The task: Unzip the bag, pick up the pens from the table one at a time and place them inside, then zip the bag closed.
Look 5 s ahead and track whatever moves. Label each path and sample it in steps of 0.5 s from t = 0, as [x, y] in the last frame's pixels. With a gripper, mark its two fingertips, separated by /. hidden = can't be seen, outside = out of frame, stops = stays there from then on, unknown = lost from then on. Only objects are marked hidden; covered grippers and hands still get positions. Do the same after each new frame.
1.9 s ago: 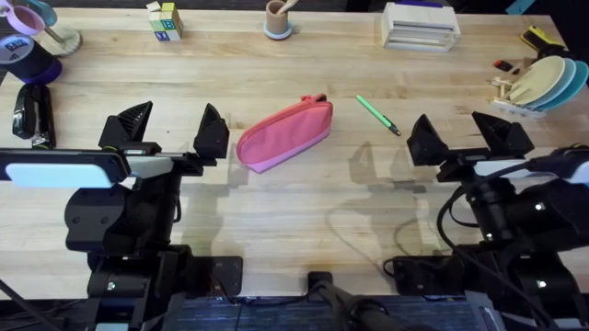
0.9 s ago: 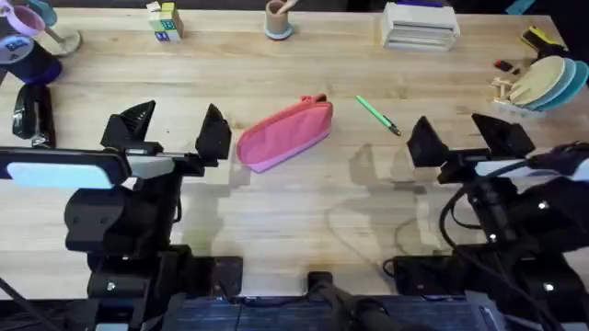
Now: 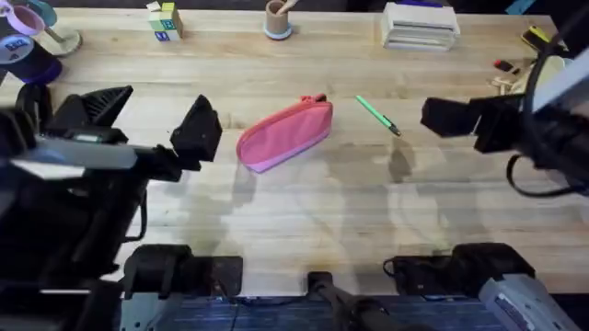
robot's left gripper: [132, 88]/[198, 95] [167, 82]/[222, 88] [179, 91]/[229, 95] [198, 105]/[243, 121] [213, 120]/[245, 158] [210, 124]/[241, 164] [221, 129]/[245, 165] [226, 129]/[246, 160] [244, 135]/[259, 160] [250, 140]/[254, 147] [252, 143]/[252, 143]
robot's right gripper: [429, 100]/[480, 97] [425, 84]/[474, 81] stops

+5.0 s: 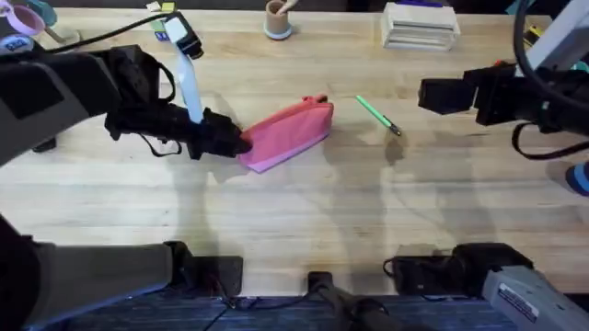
robot's right gripper: [424, 85]/[475, 78] [413, 82]/[458, 74] [350, 86]/[385, 68] [312, 79]/[346, 57] [309, 87]/[340, 68] [307, 81]/[339, 61] [299, 82]/[330, 69] [294, 85]/[324, 73] [292, 92]/[322, 83] [297, 95]/[317, 90] [305, 93]/[314, 91]

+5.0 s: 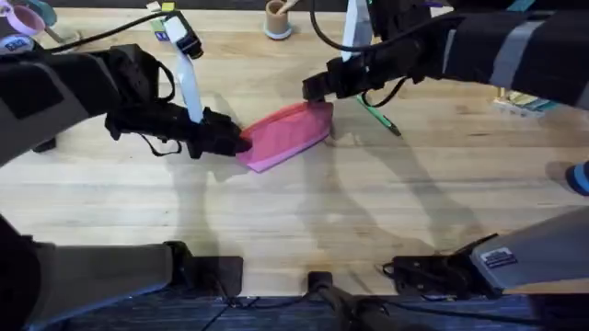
robot's right gripper: [305, 93]/[314, 91] [310, 92]/[310, 92] [310, 87]/[310, 87] [306, 61]/[306, 61] [299, 55]/[320, 47] [292, 59]/[329, 46] [285, 88]/[319, 76] [282, 95]/[314, 84] [295, 96]/[310, 91] [305, 100]/[311, 98] [304, 106]/[304, 106]

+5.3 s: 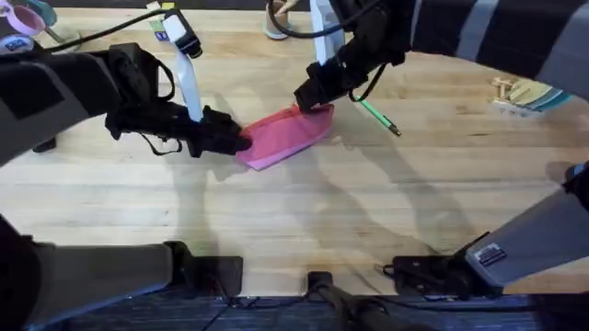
robot's right gripper: [301, 105]/[301, 105] [291, 81]/[291, 81] [306, 86]/[309, 85] [286, 75]/[322, 60] [288, 79]/[324, 63] [288, 79]/[324, 63] [288, 80]/[323, 64] [287, 94]/[319, 80] [288, 103]/[318, 89] [295, 105]/[313, 97] [304, 105]/[312, 102]

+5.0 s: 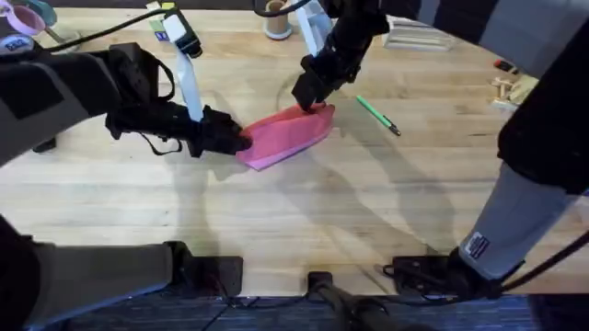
robot's right gripper: [304, 105]/[312, 102] [308, 105]/[309, 104] [309, 99]/[309, 99] [306, 85]/[306, 85] [292, 91]/[324, 75] [283, 87]/[316, 71] [282, 84]/[316, 70] [281, 80]/[319, 72] [281, 79]/[320, 71] [281, 79]/[321, 72] [283, 83]/[322, 76]

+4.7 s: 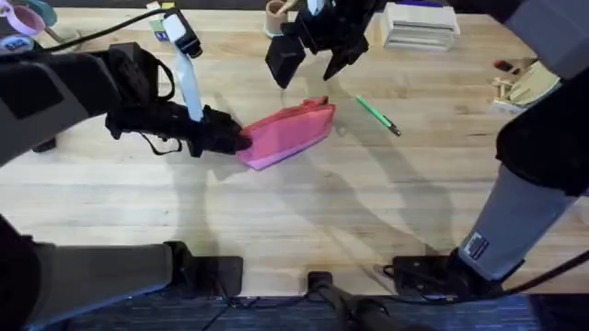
robot's right gripper: [283, 81]/[322, 74] [283, 91]/[321, 84] [281, 98]/[317, 91] [289, 100]/[309, 96] [301, 103]/[302, 103] [301, 103]/[302, 103] [298, 96]/[298, 96] [290, 97]/[290, 97] [278, 99]/[279, 99] [260, 111]/[260, 111] [251, 124]/[251, 124]

